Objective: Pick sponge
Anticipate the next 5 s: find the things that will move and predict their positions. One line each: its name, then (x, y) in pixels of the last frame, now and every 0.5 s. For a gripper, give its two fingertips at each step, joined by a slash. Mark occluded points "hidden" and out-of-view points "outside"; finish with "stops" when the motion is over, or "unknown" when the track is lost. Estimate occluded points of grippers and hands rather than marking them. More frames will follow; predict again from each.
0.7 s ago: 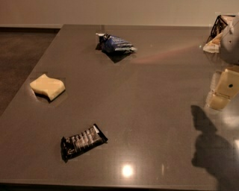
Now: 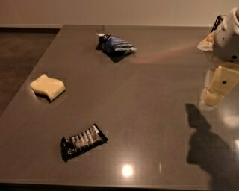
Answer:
yellow sponge: (48, 87) (48, 87) (48, 87) (48, 87) (48, 87) (48, 87) (48, 87) (48, 87) (47, 85) (48, 81) (54, 72)
robot gripper: (205, 109)/(199, 47) (175, 101)/(173, 42) (142, 93)/(145, 37) (111, 88)/(118, 36) (86, 91)/(95, 41) (69, 97)/(78, 49) (60, 100)/(70, 54) (52, 104)/(61, 60) (51, 102)/(58, 69) (55, 95)/(59, 74) (63, 83)/(66, 68)

